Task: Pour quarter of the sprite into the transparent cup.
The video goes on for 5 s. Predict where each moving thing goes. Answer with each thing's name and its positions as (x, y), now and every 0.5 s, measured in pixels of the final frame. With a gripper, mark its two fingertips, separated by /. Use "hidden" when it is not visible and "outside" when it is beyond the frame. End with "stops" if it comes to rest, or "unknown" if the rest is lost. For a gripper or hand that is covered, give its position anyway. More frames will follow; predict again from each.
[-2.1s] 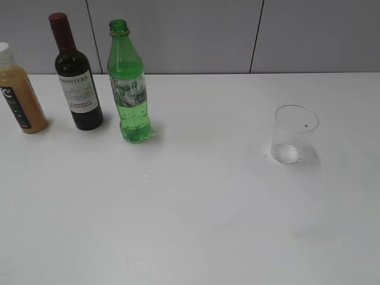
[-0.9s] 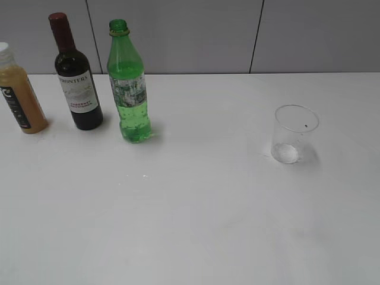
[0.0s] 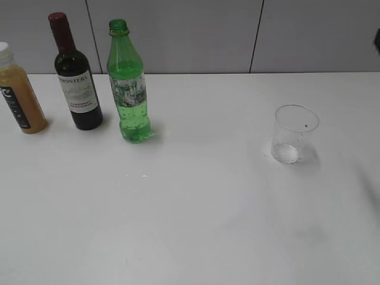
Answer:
robot's right gripper: outside (329, 90)/(369, 83) (300, 124)/(331, 115) (299, 140)/(330, 129) (299, 146)/(329, 138) (298, 147)/(329, 138) (291, 169)/(322, 160) (282, 153)/(311, 144) (272, 152)/(299, 142) (269, 145)/(295, 135) (265, 144)/(289, 133)

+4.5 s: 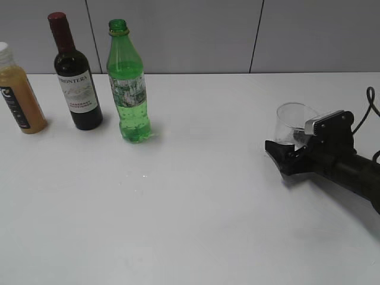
transparent cup: (296, 131) (296, 130) (296, 117) (291, 110) (243, 128) (179, 145) (153, 160) (154, 166) (156, 166) stops
robot's right gripper: (269, 145)/(295, 135) (265, 144)/(289, 133) (268, 142)/(287, 133) (264, 118)/(283, 106) (216, 143)/(229, 124) (149, 175)/(158, 148) (135, 186)/(140, 161) (136, 191)/(141, 167) (139, 194)/(148, 165) (171, 191)/(177, 162) (200, 164)/(206, 135)

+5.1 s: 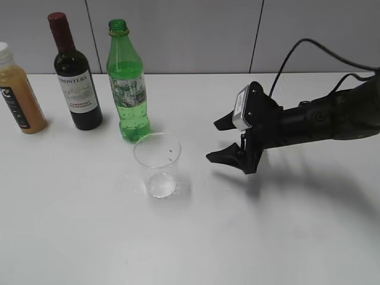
robot's right gripper: (211, 152)/(219, 124) (277, 101)/(302, 85) (325, 100)/(359, 93) (347, 104)/outside outside outside outside outside outside outside outside

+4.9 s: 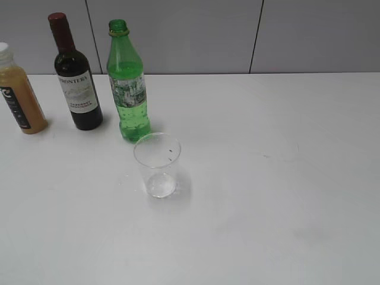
robot's left gripper: outside outside outside outside outside outside/(5, 23) (18, 47)/(51, 56) (63, 73)/(89, 87) (76, 83)/(104, 99) (103, 88)/(128, 104) (106, 88)/(131, 102)

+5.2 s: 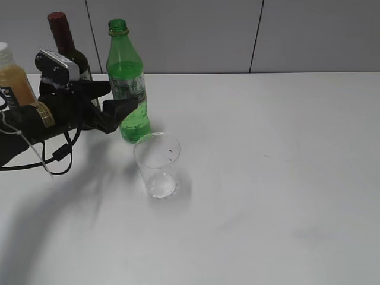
green Sprite bottle: (128, 84) (131, 83) (132, 82) (130, 82) (127, 83) (82, 90) (36, 97) (30, 100) (36, 107) (45, 104) (53, 106)
robot's left gripper: (111, 87)/(135, 102) (131, 92)/(153, 108) (139, 86)/(158, 99) (141, 91)/(156, 101) (136, 93)/(150, 102) (108, 94)/(126, 102) (41, 106)/(66, 113) (31, 109)/(61, 117) (26, 110)/(55, 124) (30, 90)/(57, 108) (48, 87)/(68, 111)

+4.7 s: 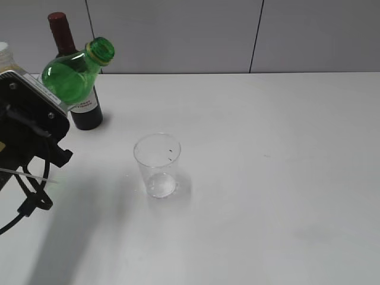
green Sprite bottle: (50, 102) (56, 109) (60, 116) (60, 121) (61, 123) (63, 122) (64, 120) (65, 120) (66, 121) (68, 121) (58, 107)
robot's left gripper: (34, 88)/(59, 109) (46, 88)/(66, 112) (46, 102)/(63, 126) (38, 106)/(52, 130) (38, 105)/(49, 130) (37, 99)/(47, 123) (40, 98)/(48, 123) (41, 98)/(48, 123) (41, 98)/(48, 123) (47, 100)/(57, 124) (45, 104)/(70, 120)

